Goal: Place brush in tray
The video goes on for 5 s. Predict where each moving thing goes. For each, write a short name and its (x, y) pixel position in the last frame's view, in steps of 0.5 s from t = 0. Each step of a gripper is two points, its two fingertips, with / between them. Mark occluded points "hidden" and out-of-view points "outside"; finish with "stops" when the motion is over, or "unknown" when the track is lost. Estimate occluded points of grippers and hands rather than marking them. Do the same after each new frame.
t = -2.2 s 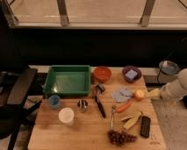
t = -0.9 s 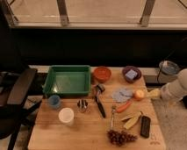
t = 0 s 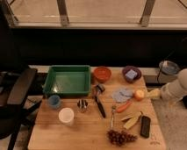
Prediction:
black-handled brush: (100, 101) (100, 101) (100, 101) (100, 101) (100, 101) (100, 101) (100, 101) (100, 101) (100, 101) (100, 101) (103, 102)
robot's right gripper: (166, 107)/(145, 99) (163, 104)/(142, 98) (144, 100)/(124, 97) (131, 99)/(111, 97) (131, 98)/(112, 97) (121, 93)/(103, 90) (112, 94)/(95, 92) (107, 96)/(90, 95) (107, 97)/(90, 96) (110, 98)/(93, 96) (107, 100)/(95, 99)

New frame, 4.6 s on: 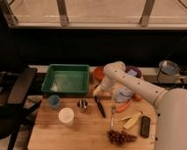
black-handled brush: (100, 101) (104, 102) (107, 103) stops
light blue cloth: (123, 95) (123, 95) (121, 96) (117, 98) stops
robot's right gripper: (111, 99)/(94, 97) (107, 100)/(97, 99) (103, 99)/(101, 99) stops

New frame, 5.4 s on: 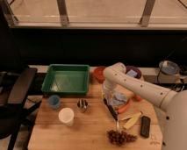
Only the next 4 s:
black-handled brush: (109, 104) (108, 101) (102, 91) (91, 83) (89, 81) (82, 76) (77, 73) (78, 74) (80, 75)
robot's right gripper: (105, 100)/(104, 100) (104, 96)/(103, 96) (98, 86)/(97, 85) (88, 79)/(87, 79) (88, 78)/(87, 78) (79, 72)/(78, 71) (75, 68)/(74, 68) (79, 70)/(73, 68) (85, 73)/(70, 67)

